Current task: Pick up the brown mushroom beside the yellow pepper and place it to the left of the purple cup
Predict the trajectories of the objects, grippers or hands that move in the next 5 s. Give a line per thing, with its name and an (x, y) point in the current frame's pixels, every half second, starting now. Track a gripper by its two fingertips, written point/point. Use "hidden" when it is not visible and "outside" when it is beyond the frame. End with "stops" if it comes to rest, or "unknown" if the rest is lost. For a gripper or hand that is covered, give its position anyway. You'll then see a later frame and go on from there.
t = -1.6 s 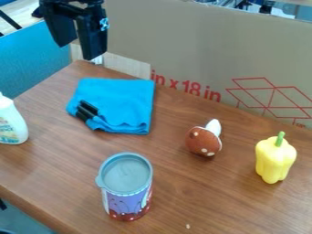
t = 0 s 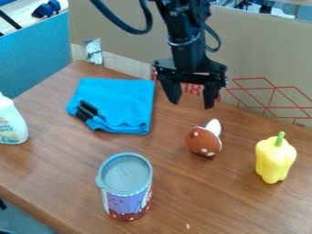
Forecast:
brown and white plush mushroom: (204, 139) (204, 140) (205, 140) (175, 132) (125, 119) (75, 105) (42, 109) (37, 139) (37, 160) (45, 157) (50, 151)
black robot gripper: (175, 104)/(209, 108) (184, 114)/(214, 120) (192, 125)/(219, 131) (170, 121)/(192, 128) (127, 108)/(145, 114) (85, 96)/(97, 101) (56, 99)/(65, 104) (46, 127)/(55, 132) (43, 146)/(53, 151) (47, 124)/(67, 129) (51, 96)/(82, 102)

